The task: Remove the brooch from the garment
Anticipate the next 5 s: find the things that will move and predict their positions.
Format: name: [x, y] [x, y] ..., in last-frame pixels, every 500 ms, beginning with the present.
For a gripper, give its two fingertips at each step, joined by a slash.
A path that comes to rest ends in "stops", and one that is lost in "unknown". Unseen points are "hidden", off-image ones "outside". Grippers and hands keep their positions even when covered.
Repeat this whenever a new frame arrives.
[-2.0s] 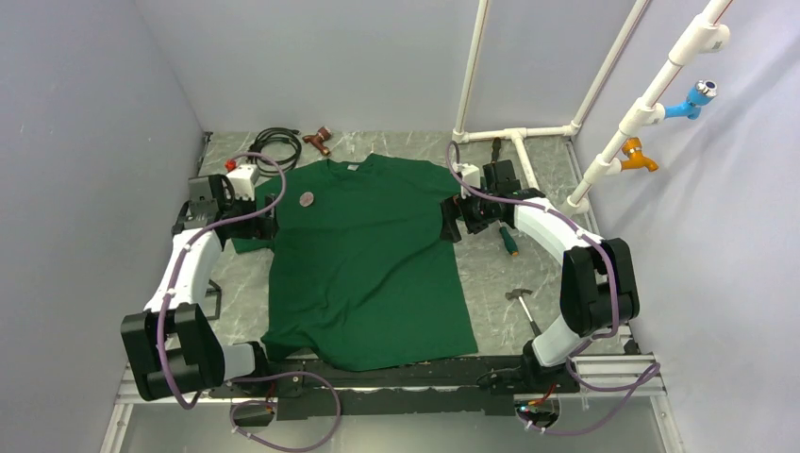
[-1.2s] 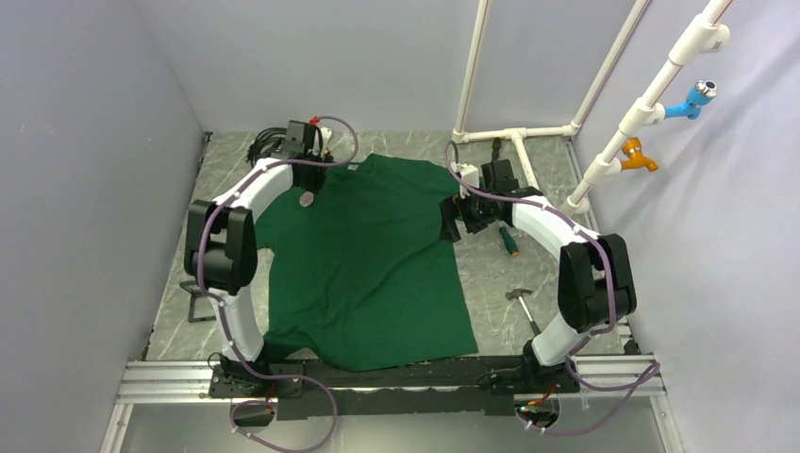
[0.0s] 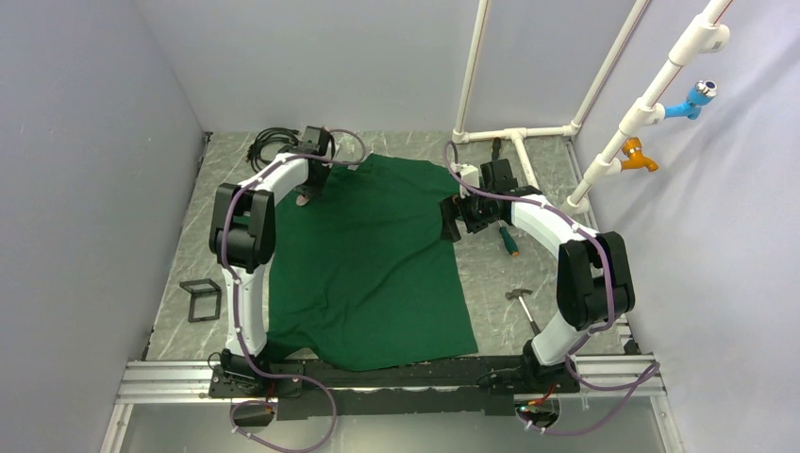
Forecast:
round brooch: [302, 199] [294, 198] [295, 200] [295, 200] [294, 200] [291, 199] hidden hidden [349, 216] [373, 251] [379, 260]
robot's left gripper: [306, 196]/[310, 198] [302, 196]/[302, 196] [302, 190]/[302, 190] [299, 192]/[312, 199] [292, 196]/[305, 203] [288, 198]/[292, 200] [288, 197]/[288, 197] [309, 178]/[309, 178] [351, 218]/[351, 218] [371, 255]/[371, 255] [376, 262]/[376, 262]
robot's right gripper: [442, 237]/[466, 224] [442, 237]/[466, 225] [442, 237]/[466, 224] [442, 238]/[466, 226] [442, 238]/[466, 225] [442, 238]/[466, 225] [442, 237]/[466, 225] [437, 236]/[458, 222] [425, 240]/[439, 219] [401, 257]/[403, 239] [393, 262]/[394, 250]

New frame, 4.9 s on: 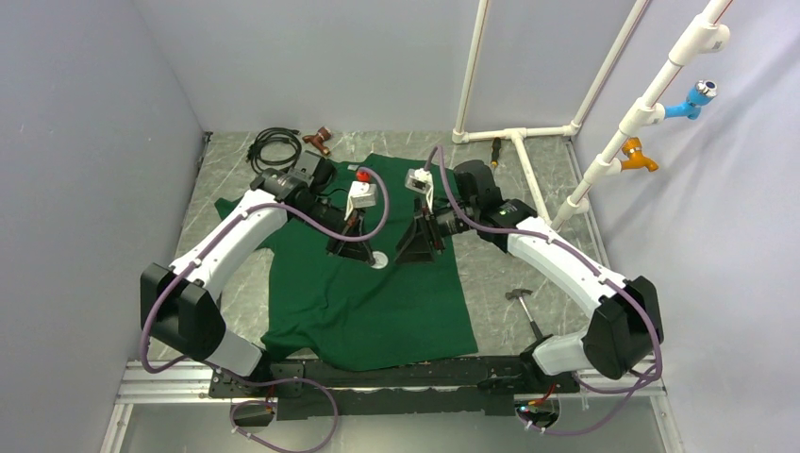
round brooch: [379, 260] [381, 259] [383, 254] [391, 235] stops
robot's left gripper: [375, 262]/[375, 262] [379, 261]/[379, 261] [379, 253]/[379, 257] [363, 231]/[365, 248] [379, 232]/[379, 244] [384, 231]/[383, 237] stops
robot's right gripper: [394, 262]/[395, 249] [388, 262]/[388, 255] [388, 254]/[388, 254] [400, 234]/[400, 234] [398, 229]/[398, 229] [396, 231]/[396, 231] [397, 233]/[396, 232] [395, 239]/[394, 232] [391, 238]/[392, 233] stops

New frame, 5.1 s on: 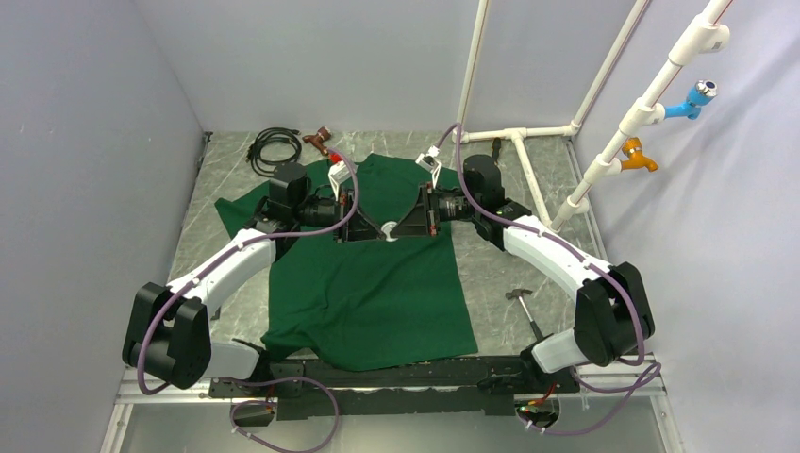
round brooch: [390, 230] [390, 231] [391, 229] [387, 227] [352, 231] [308, 243] hidden hidden hidden hidden hidden
robot's left gripper: [386, 237]/[386, 237] [386, 238]/[386, 238] [386, 235]/[386, 235] [385, 235]/[385, 235] [355, 228]/[355, 228] [277, 267]/[277, 267] [212, 308]/[212, 308] [186, 310]/[186, 310] [188, 307]/[188, 307] [191, 307]/[191, 307] [197, 305]/[203, 307]
robot's right gripper: [390, 233]/[391, 231] [390, 233]/[390, 233] [391, 230]/[392, 230] [394, 225]/[397, 221] [398, 230]/[405, 220] [402, 234]/[412, 221] stops

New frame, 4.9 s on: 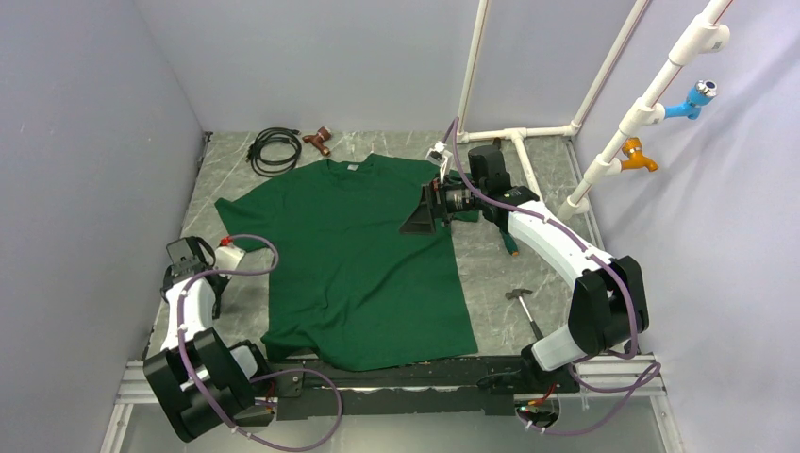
robot's left gripper: [196, 304]/[202, 307] [197, 303]/[217, 313] [210, 285]/[240, 305] [234, 225]/[262, 246] [251, 191]/[273, 214] [255, 181]/[274, 206] [256, 174]/[275, 198] [247, 156]/[271, 176] [273, 152]/[291, 176] [273, 145]/[289, 170] [274, 141]/[291, 165]
robot's right gripper: [400, 229]/[411, 218] [400, 230]/[411, 218] [401, 231]/[412, 218] [414, 208]/[435, 194] [415, 198]/[438, 186] [428, 186]/[451, 175] [429, 178]/[452, 168] [431, 175]/[454, 165] [403, 161]/[423, 159] [394, 165]/[414, 168] [396, 160]/[417, 163]

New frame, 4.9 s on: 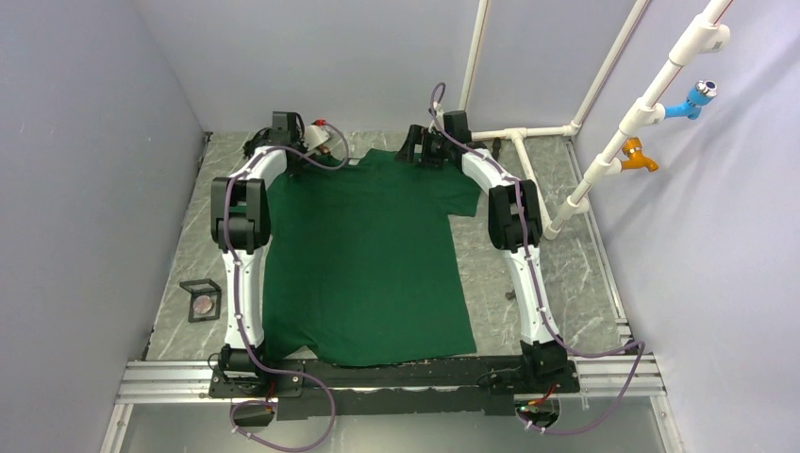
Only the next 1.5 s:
robot's left gripper: [273, 140]/[290, 164] [255, 105]/[285, 128] [214, 190]/[249, 199] [229, 233]/[262, 241]
robot's right gripper: [396, 160]/[416, 163] [399, 137]/[422, 131] [458, 193]/[485, 182] [475, 235]/[504, 224]

